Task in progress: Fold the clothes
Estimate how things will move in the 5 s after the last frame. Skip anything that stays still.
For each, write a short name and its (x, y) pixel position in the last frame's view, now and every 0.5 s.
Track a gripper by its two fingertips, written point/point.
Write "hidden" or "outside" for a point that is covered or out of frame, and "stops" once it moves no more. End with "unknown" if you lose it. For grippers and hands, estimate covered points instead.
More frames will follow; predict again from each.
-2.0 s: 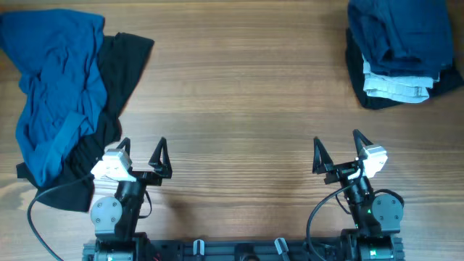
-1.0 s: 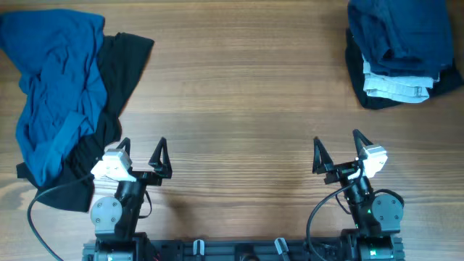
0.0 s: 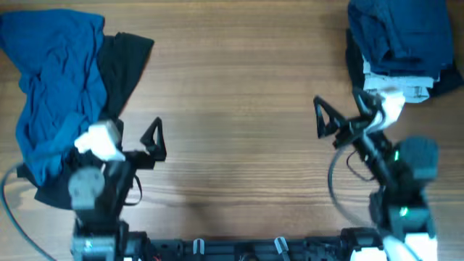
blue shirt: (58, 83) (58, 83) (58, 83) (57, 79) (130, 65) (197, 54) (315, 138) (238, 120) (229, 118) stops
black garment: (86, 120) (86, 120) (86, 120) (86, 120) (93, 119) (97, 118) stops
robot's left gripper: (122, 120)/(158, 119) (134, 63)/(168, 59) (60, 116)/(81, 99) (78, 119)/(78, 119) outside outside (325, 40)/(325, 41) (177, 47)/(187, 45) (202, 112)/(236, 126) (214, 145)/(231, 156) (216, 138)/(229, 147)
robot's right gripper: (316, 96)/(351, 87) (293, 50)/(321, 42) (263, 70)/(287, 67) (263, 69)/(287, 66) (293, 61)/(318, 57) (321, 71)/(348, 72) (347, 70)/(374, 78) (342, 72)/(367, 82) stops

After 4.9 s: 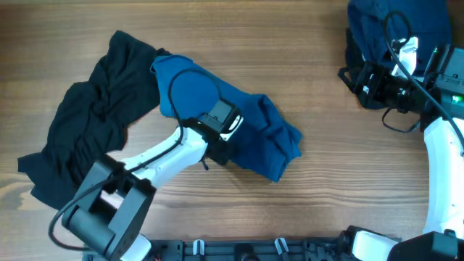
blue shirt: (229, 118) (229, 118) (229, 118) (229, 118) (227, 117) (226, 116) (226, 117) (226, 117) (227, 116) (227, 112) (219, 100)
robot's left gripper: (215, 145)/(228, 153) (213, 145)/(225, 153) (217, 145)/(229, 153) (219, 147)/(230, 154) (219, 143)/(219, 144) (207, 117)/(222, 126) (200, 138)/(216, 145) (207, 140)/(217, 144) (212, 127)/(212, 128) (199, 28)/(199, 28) outside
robot's right gripper: (341, 72)/(366, 81) (341, 73)/(365, 82) (341, 73)/(365, 82) (341, 73)/(365, 82) (341, 72)/(366, 82) (340, 73)/(365, 83) (340, 74)/(365, 82) (340, 74)/(365, 83) (340, 74)/(365, 83) (280, 86)/(306, 76) (239, 99)/(263, 82)

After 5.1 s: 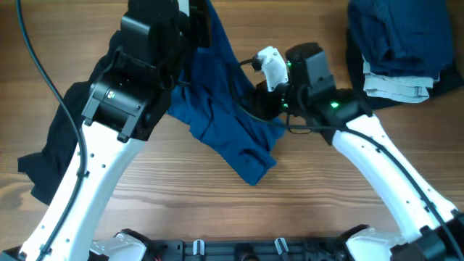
blue shirt: (218, 98) (190, 83) (161, 91) (162, 91) (180, 87) (209, 81) (228, 120) (247, 117) (257, 102) (257, 107) (257, 107)
robot's left gripper: outside outside outside outside outside outside outside outside outside (154, 14)/(188, 10) (126, 86)/(168, 68)
robot's right gripper: (237, 100)/(256, 88) (251, 90)/(254, 89) (227, 106)/(245, 96) (211, 108)/(223, 97) (269, 66)/(269, 66) (353, 37)/(353, 37) outside (393, 24)/(393, 24) (337, 25)/(337, 25) (317, 22)/(347, 28) (361, 31)/(401, 52)

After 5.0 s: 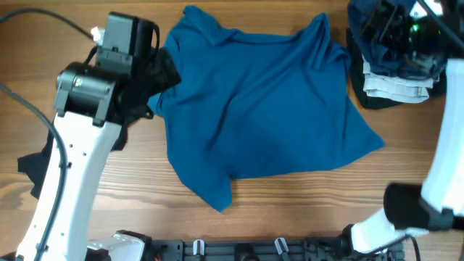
blue shirt: (257, 107) (257, 107) (258, 106) (258, 105) (258, 103) (258, 102) (258, 102) (258, 98) stops
robot's left gripper: (126, 86)/(168, 68) (173, 166)/(203, 152) (184, 181)/(192, 176) (194, 179)/(195, 178) (185, 152)/(185, 152) (175, 172)/(192, 163) (177, 165)/(197, 158) (181, 160)/(181, 160) (184, 131)/(184, 131) (183, 132)/(184, 132) (181, 136)/(181, 136)
robot's right gripper: (361, 31)/(401, 52) (357, 119)/(389, 147) (354, 113)/(388, 137) (354, 109)/(388, 133) (354, 109)/(389, 131) (353, 107)/(388, 128) (349, 107)/(383, 128) (347, 112)/(380, 131) (336, 149)/(361, 165) (348, 140)/(365, 157) (357, 141)/(368, 156)

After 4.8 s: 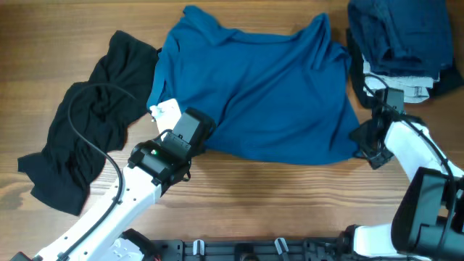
blue shirt: (257, 95) (258, 100) (255, 104) (255, 100) (255, 96) stops
robot's left gripper: (182, 136)/(182, 136) (182, 156)/(182, 156) (167, 178)/(167, 178) (161, 123)/(162, 123) (157, 100)/(157, 100) (141, 102)/(165, 84) (160, 40)/(192, 40) outside (192, 9)/(215, 10) (180, 11)/(202, 10) (193, 13)/(194, 13)
robot's right gripper: (357, 141)/(371, 160) (366, 148)/(367, 148) (380, 152)/(380, 152) (372, 134)/(373, 135) (363, 120)/(364, 120) (345, 106)/(371, 125) (323, 93)/(346, 101) (311, 93)/(332, 100) (311, 96)/(333, 103) stops

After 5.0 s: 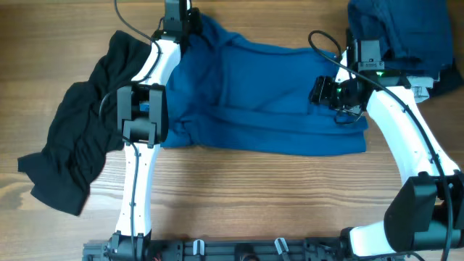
robot's left gripper: (193, 13)/(194, 13) outside outside (195, 15)/(195, 15) (189, 12)/(196, 11) (187, 20)/(190, 20) (185, 33)/(185, 33) (172, 7)/(180, 4) (179, 21)/(187, 19) (183, 18)/(184, 18) (173, 1)/(173, 1)
robot's right gripper: (311, 96)/(335, 103) (311, 96)/(335, 103) (311, 96)/(335, 103) (314, 92)/(335, 98) (326, 95)/(326, 95) (326, 96)/(326, 96) (326, 97)/(326, 97) (326, 98)/(327, 98) (326, 98)/(327, 98) (326, 98)/(327, 98) (334, 84)/(334, 85)

